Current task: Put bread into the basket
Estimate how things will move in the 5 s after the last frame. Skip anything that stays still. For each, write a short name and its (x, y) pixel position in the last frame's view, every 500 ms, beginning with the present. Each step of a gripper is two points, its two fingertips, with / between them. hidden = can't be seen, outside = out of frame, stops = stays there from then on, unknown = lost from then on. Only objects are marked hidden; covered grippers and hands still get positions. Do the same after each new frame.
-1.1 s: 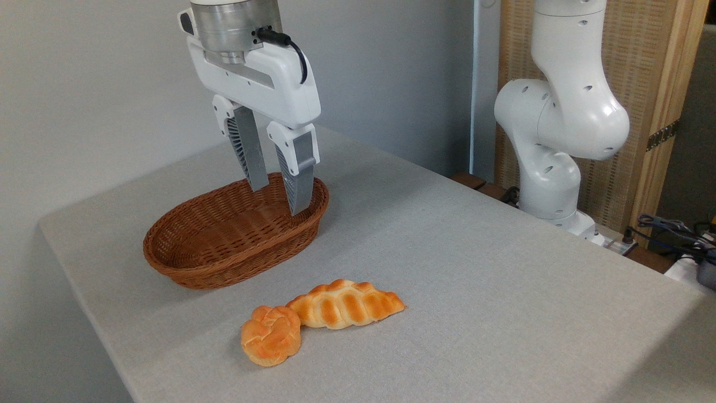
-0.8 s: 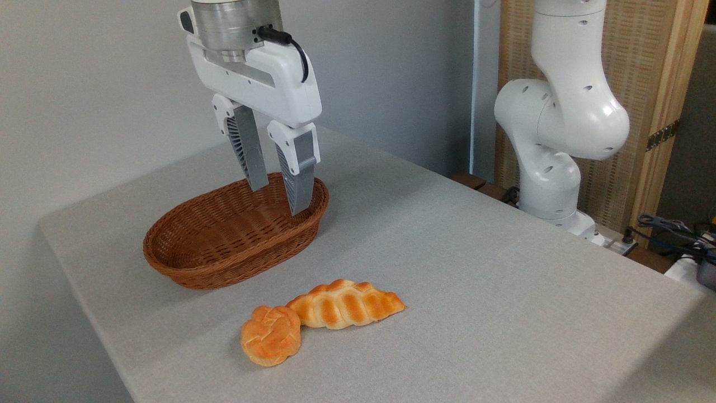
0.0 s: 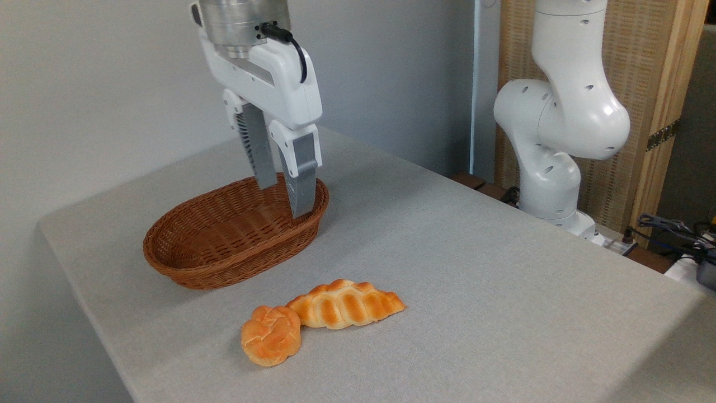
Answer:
long ridged bread: (345, 305) (345, 305) (345, 305) (343, 298) (341, 291) (328, 275) (296, 228) (269, 205) (252, 217) (240, 230) (246, 245)
robot gripper: (267, 187)/(302, 215) (317, 245)/(322, 276) (333, 282)/(341, 315) (334, 295)/(341, 324) (334, 298)/(340, 319) (323, 280)/(326, 292) (293, 232)/(298, 243) (265, 202)/(273, 213) (240, 197)/(253, 215) (221, 190)/(241, 214) (235, 182)/(264, 210)

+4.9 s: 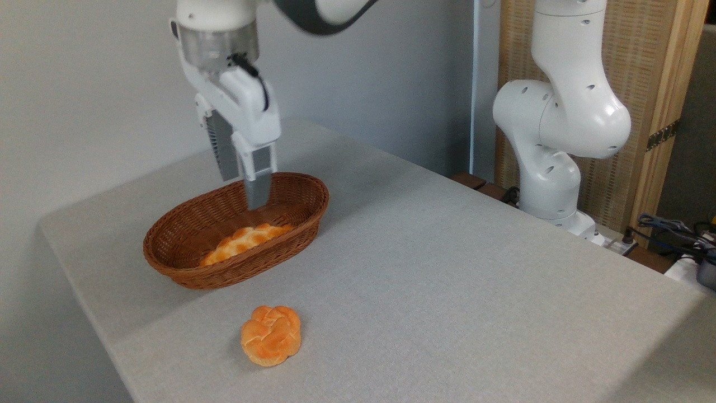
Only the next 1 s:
robot gripper: (229, 179)/(257, 208) (256, 191)/(293, 218) (264, 193)/(304, 219)

